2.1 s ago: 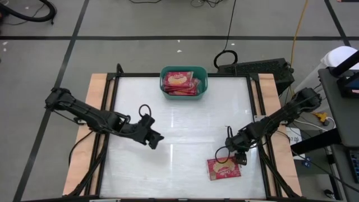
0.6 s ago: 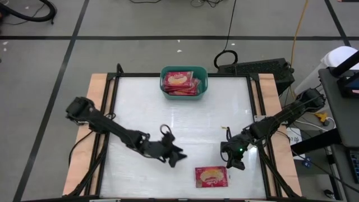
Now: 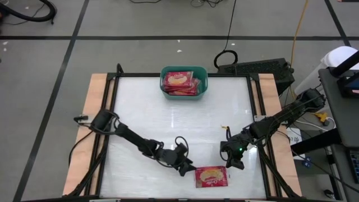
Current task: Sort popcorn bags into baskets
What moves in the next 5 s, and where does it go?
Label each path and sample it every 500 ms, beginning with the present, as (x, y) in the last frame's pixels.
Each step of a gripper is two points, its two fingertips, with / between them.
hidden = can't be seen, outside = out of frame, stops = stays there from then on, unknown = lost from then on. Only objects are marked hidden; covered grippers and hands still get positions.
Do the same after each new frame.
red popcorn bag: (211, 177) (210, 176) (209, 175) (207, 175) (207, 176) (206, 176) (203, 165) (198, 150) (195, 123) (193, 87) (189, 66)
robot's left gripper: (193, 163)/(196, 169) (194, 164)/(197, 169) (196, 169)/(197, 172) (196, 171)/(196, 171) (195, 171)/(195, 171) (195, 170)/(195, 170) (196, 170)/(196, 170) (187, 135)/(191, 141) (172, 95)/(174, 99) (163, 76)/(167, 83) (176, 75)/(179, 83)
robot's right gripper: (226, 167)/(226, 167) (224, 167)/(224, 167) (222, 163)/(222, 163) (220, 161)/(220, 161) (213, 158)/(214, 155) (206, 169)/(205, 165) (207, 172)/(207, 171) (206, 158)/(206, 158) (196, 111)/(196, 111) (201, 72)/(201, 72) (198, 70)/(198, 70)

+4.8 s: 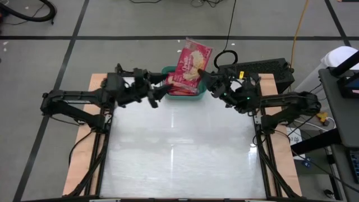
red popcorn bag: (191, 65) (184, 68) (178, 72) (176, 83) (176, 97) (179, 84) (185, 61) (182, 69) (179, 76) stops
robot's left gripper: (169, 74)/(173, 84) (179, 77)/(180, 79) (166, 76)/(166, 76) (161, 94)/(161, 94) (164, 94)/(164, 95) (164, 82)/(165, 85) (147, 63)/(156, 68) (148, 71)/(154, 74) (148, 76)/(154, 79) (150, 80)/(155, 83) (149, 81)/(154, 86)
robot's right gripper: (199, 69)/(199, 69) (197, 72)/(197, 72) (201, 79)/(201, 78) (201, 84)/(203, 82) (186, 91)/(186, 89) (187, 81)/(187, 80) (193, 59)/(193, 59) (185, 67)/(185, 68) (185, 72)/(186, 72) (188, 71)/(191, 71) (196, 72)/(196, 70)

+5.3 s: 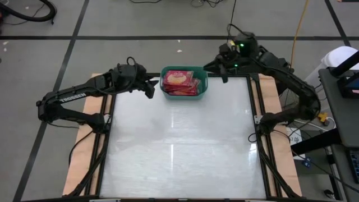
robot's left gripper: (154, 77)/(158, 81) (162, 88)/(162, 89) (145, 107)/(145, 107) (144, 112)/(144, 112) (151, 118)/(151, 119) (151, 121)/(151, 121) (150, 125)/(150, 125) (150, 125)/(150, 125) (150, 124)/(150, 124) (150, 124)/(150, 124) (145, 122)/(145, 122)
robot's right gripper: (203, 69)/(203, 68) (205, 75)/(205, 75) (202, 97)/(202, 97) (205, 106)/(205, 106) (214, 112)/(214, 112) (220, 114)/(220, 114) (222, 123)/(222, 123) (226, 117)/(226, 117) (226, 115)/(226, 115) (224, 119)/(224, 119) (226, 115)/(226, 115)

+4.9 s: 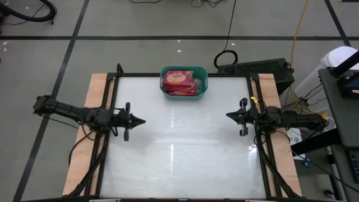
robot's left gripper: (146, 122)/(146, 122) (142, 122)/(142, 122) (140, 121)/(140, 121) (141, 118)/(141, 118) (142, 119)/(142, 119) (141, 117)/(141, 117) (141, 116)/(141, 116) (140, 115)/(140, 115) (139, 115)/(139, 115) (141, 119)/(141, 119) (141, 119)/(141, 120)

